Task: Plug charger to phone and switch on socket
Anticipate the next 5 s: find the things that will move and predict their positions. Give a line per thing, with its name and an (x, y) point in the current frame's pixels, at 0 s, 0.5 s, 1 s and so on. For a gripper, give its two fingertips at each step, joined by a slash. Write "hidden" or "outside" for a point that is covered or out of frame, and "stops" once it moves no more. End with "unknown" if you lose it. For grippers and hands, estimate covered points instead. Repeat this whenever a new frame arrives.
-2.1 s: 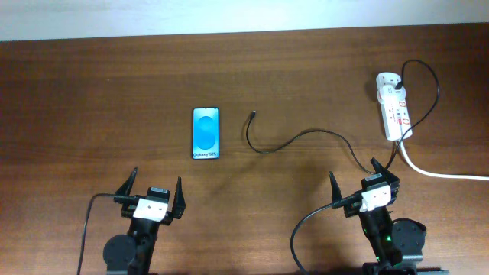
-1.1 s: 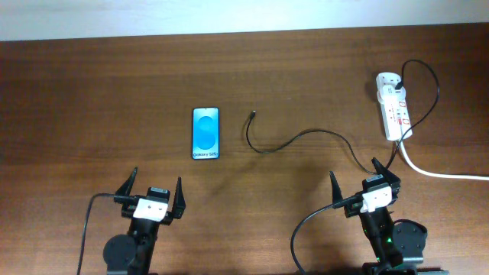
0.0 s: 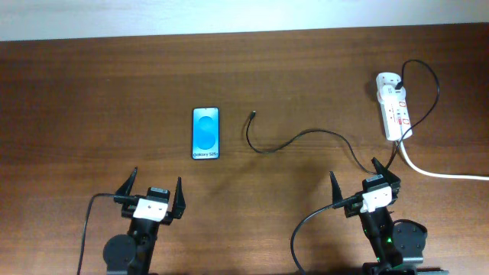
robot's left gripper: (136, 171)/(177, 179) (135, 171)/(177, 177) (127, 148)/(171, 153) (152, 105)/(188, 107) (158, 104)/(193, 106) (166, 91)/(204, 85) (186, 124)/(220, 118) (188, 135)/(221, 131) (190, 134)/(222, 131) (194, 135)/(218, 133) (194, 123)/(220, 120)

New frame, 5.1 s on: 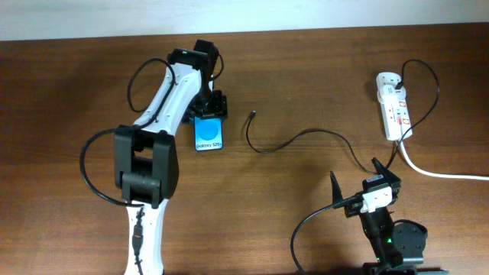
blue-screen smartphone: (208, 124) (198, 127) (204, 128) (219, 112) (224, 113) (225, 119) (240, 131) (248, 136) (249, 137) (251, 141) (266, 116)
robot's left gripper: (196, 123)/(221, 120) (186, 138)/(206, 122) (194, 138)/(211, 119) (216, 126)/(225, 100) (225, 119)/(231, 91) (220, 132)/(229, 106) (233, 143)/(245, 119) (241, 147)/(254, 123) (241, 147)/(254, 123) (248, 134)/(249, 132) (246, 110)/(247, 108)
robot's right gripper: (332, 172)/(372, 159) (332, 172)/(372, 159) (324, 175)/(358, 157) (307, 156)/(332, 145) (304, 157)/(324, 158) (301, 120)/(325, 131) (258, 133)/(274, 140) (248, 136)/(259, 142) (251, 138)/(256, 140) (253, 141)/(254, 141) (285, 128)/(285, 128)

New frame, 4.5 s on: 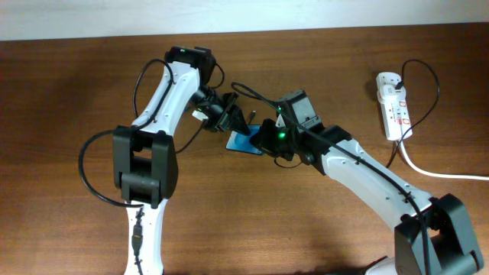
blue-screen smartphone: (251, 141) (266, 116) (282, 92) (280, 78) (267, 73) (256, 68) (254, 68) (252, 65) (238, 61) (208, 53) (193, 50)
robot's left gripper: (248, 134)/(249, 132) (246, 110)/(247, 108) (251, 93)/(252, 82) (251, 90)/(252, 77) (254, 66)/(254, 52) (256, 61)/(257, 54) (256, 57)/(256, 55) (253, 54)/(254, 53) (239, 50)/(239, 49) (210, 38)/(210, 38) (194, 37)/(194, 37)
robot's right gripper: (253, 141)/(254, 141) (285, 128)/(285, 128) (295, 103)/(296, 103) (280, 76)/(280, 77) (267, 76)/(268, 76) (255, 75)/(255, 75) (255, 72)/(255, 73) (256, 61)/(259, 83) (268, 74)/(297, 91) (290, 106)/(318, 113) (256, 99)/(264, 103)

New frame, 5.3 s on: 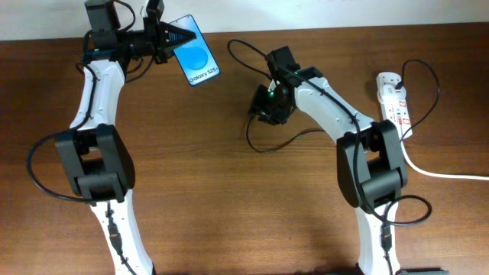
blue-screen smartphone: (193, 50) (193, 50) (193, 50) (193, 50) (216, 57) (237, 63) (241, 64) (244, 65) stops
black charger cable: (344, 138) (344, 138) (344, 138) (345, 134) (354, 132) (351, 144) (348, 144) (344, 143) stops
robot's left gripper: (194, 37)/(194, 37) (194, 37)/(194, 37) (194, 37)/(194, 37) (195, 37)/(194, 37) (218, 43)/(218, 43) (241, 49)/(241, 48) (246, 50)/(246, 49) (249, 51)/(249, 50) stops
robot's right gripper: (249, 112)/(259, 117) (244, 115)/(253, 120) (247, 118)/(251, 120) (253, 97)/(254, 97) (282, 95)/(282, 95) (275, 121)/(275, 121) (251, 115)/(252, 115) stops

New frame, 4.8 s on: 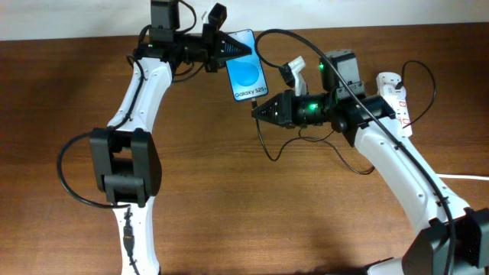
robot's left gripper: (250, 51)/(250, 50) (250, 51)/(250, 50) (239, 47)/(239, 47) (249, 51)/(249, 50) stops

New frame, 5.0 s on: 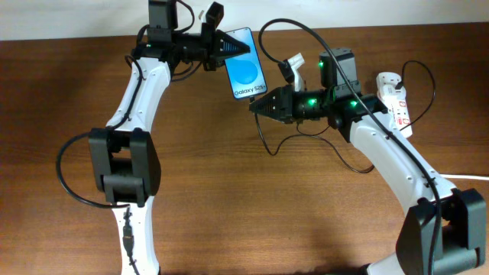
blue-screen smartphone: (244, 63) (251, 74) (247, 101) (238, 118) (234, 128) (232, 131) (234, 132) stops
black charger cable: (340, 141) (341, 145) (340, 151) (337, 152) stops
robot's left gripper: (248, 49)/(248, 49) (250, 53)/(250, 53) (250, 90)/(250, 90) (237, 104)/(238, 104) (236, 117)/(236, 117) (236, 121)/(240, 121) (230, 123)/(241, 121) (220, 125)/(234, 124) (186, 73)/(201, 71) (160, 55)/(195, 49) (160, 55)/(195, 49)
robot's right gripper: (252, 107)/(254, 108) (289, 110)/(296, 116) (289, 114)/(300, 120) (289, 114)/(300, 120) (289, 114)/(300, 120) (290, 115)/(301, 121) (290, 115)/(301, 121) (290, 115)/(301, 122) (297, 117)/(312, 123) (369, 105)/(404, 111) (423, 112)/(462, 128)

